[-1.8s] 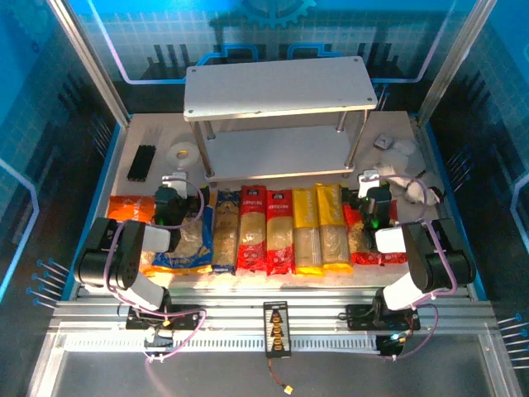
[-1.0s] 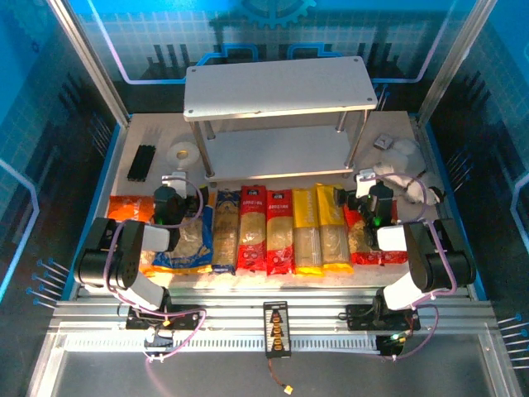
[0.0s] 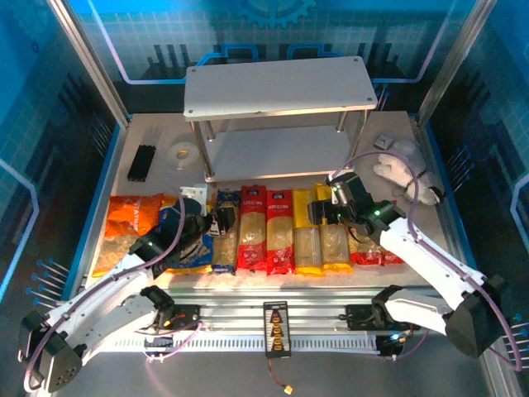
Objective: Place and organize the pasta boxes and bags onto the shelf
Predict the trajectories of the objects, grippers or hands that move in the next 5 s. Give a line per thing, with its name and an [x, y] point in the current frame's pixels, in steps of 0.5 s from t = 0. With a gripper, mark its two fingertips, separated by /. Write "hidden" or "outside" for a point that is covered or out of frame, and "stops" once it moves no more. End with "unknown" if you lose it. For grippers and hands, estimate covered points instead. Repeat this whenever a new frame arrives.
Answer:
yellow spaghetti bag: [333, 227] [333, 227] [333, 227] [333, 227] [333, 227] [332, 226] [331, 225] [329, 202] [326, 179] [323, 160] [322, 156]
robot's left gripper: [210, 207]/[231, 209] [208, 214]/[229, 214] [208, 214]/[229, 214] [208, 214]/[229, 213] [208, 215]/[229, 215] stops
robot's right gripper: [314, 209]/[342, 204] [319, 228]/[344, 226] [318, 229]/[343, 228] [321, 228]/[346, 228] [318, 231]/[346, 230] [324, 231]/[340, 231] [331, 228]/[334, 228] [334, 207]/[337, 207] [325, 173]/[328, 172] [324, 162]/[327, 162] [323, 153]/[327, 153]

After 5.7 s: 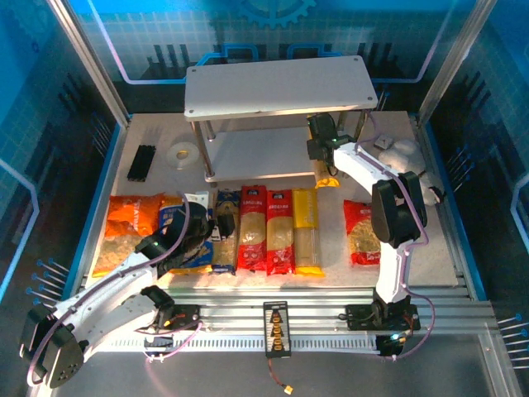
yellow spaghetti bag: [307, 232] [307, 232] [307, 232] [307, 232] [307, 232] [306, 231] [306, 229] [309, 225] [301, 199] [296, 168] [296, 159]
robot's right gripper: [316, 149]/[330, 147] [318, 163]/[336, 161] [311, 224]/[333, 220] [302, 238]/[325, 235] [296, 240]/[319, 237] [293, 241]/[318, 238] [300, 237]/[309, 236] [309, 237]/[317, 235] [297, 207]/[305, 205] [292, 174]/[298, 173] [292, 166]/[299, 165]

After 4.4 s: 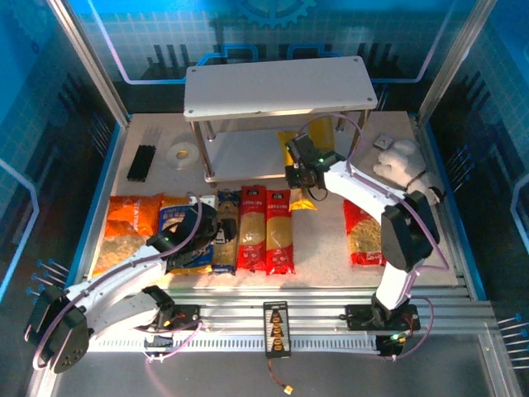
yellow spaghetti bag: [297, 170] [295, 160] [299, 154] stops
robot's left gripper: [213, 224]/[232, 224] [213, 224]/[232, 224] [213, 224]/[231, 224] [211, 225]/[231, 224] [210, 224]/[232, 224] [211, 225]/[233, 225] [215, 233]/[237, 234] [212, 235]/[239, 235] [213, 234]/[238, 234] [215, 233]/[239, 233] [220, 233]/[234, 233]
robot's right gripper: [293, 178]/[300, 177] [292, 168]/[298, 167] [296, 161]/[303, 161] [296, 157]/[302, 157] [291, 156]/[308, 155] [291, 152]/[313, 151] [293, 194]/[316, 190] [302, 196]/[326, 192] [306, 199]/[331, 195] [313, 198]/[338, 196] [320, 200]/[345, 198]

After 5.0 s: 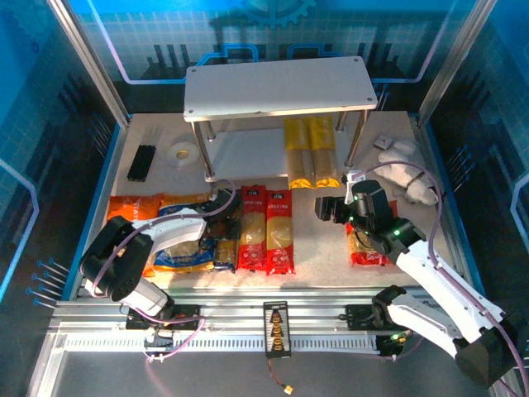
dark blue spaghetti bag: [226, 230] [223, 235] [232, 208] [236, 186] [231, 173] [227, 160] stops
robot's left gripper: [220, 233]/[234, 233] [220, 236]/[227, 236] [222, 220]/[229, 220] [232, 178]/[239, 178] [228, 161]/[235, 160] [223, 158]/[230, 158] [219, 153]/[236, 152] [222, 160]/[241, 160] [235, 194]/[255, 198] [218, 222]/[239, 223] [206, 229]/[226, 229]
robot's right gripper: [320, 200]/[345, 198] [321, 199]/[346, 198] [321, 200]/[346, 198] [319, 204]/[344, 202] [316, 206]/[341, 205] [315, 207]/[339, 205] [315, 207]/[339, 205] [313, 210]/[337, 208] [298, 227]/[322, 222] [268, 243]/[296, 236] [263, 237]/[291, 231]

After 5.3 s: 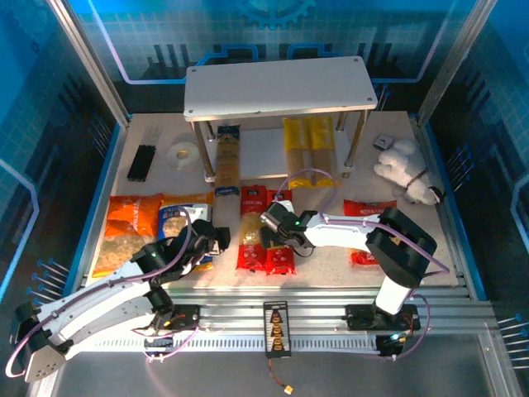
red spaghetti bag: [280, 232] [284, 232] [286, 232] [286, 230] [290, 230] [292, 225] [280, 191] [277, 174] [273, 156] stops
robot's right gripper: [268, 236]/[296, 231] [274, 237]/[302, 232] [270, 240]/[298, 234] [280, 238]/[298, 234] [287, 238]/[293, 237] [294, 237]/[300, 236] [276, 191]/[282, 190] [264, 169]/[270, 168] [270, 159]/[276, 158] [272, 158]/[278, 158] [268, 155]/[286, 155]

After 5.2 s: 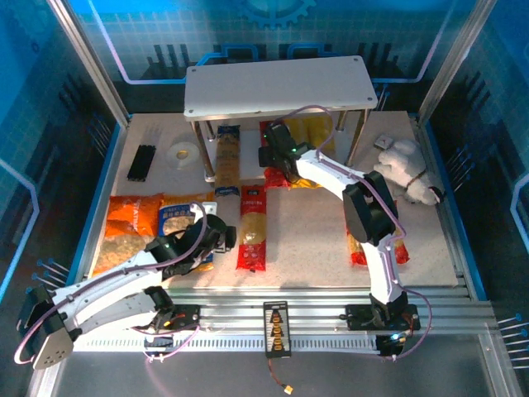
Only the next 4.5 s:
red spaghetti bag: [252, 228] [252, 228] [252, 228] [252, 228] [253, 227] [252, 228] [250, 229] [244, 233] [237, 233] [243, 221]
robot's left gripper: [206, 229]/[229, 230] [215, 233]/[239, 236] [232, 236]/[259, 240] [236, 239]/[264, 242] [242, 239]/[262, 241] [247, 238]/[256, 239] [243, 243]/[251, 244] [238, 244]/[245, 245] [229, 247]/[237, 248] [237, 228]/[245, 229]
robot's right gripper: [266, 156]/[285, 155] [281, 153]/[305, 153] [308, 181]/[333, 180] [318, 185]/[344, 185] [324, 186]/[349, 187] [326, 185]/[351, 187] [327, 186]/[352, 188] stops

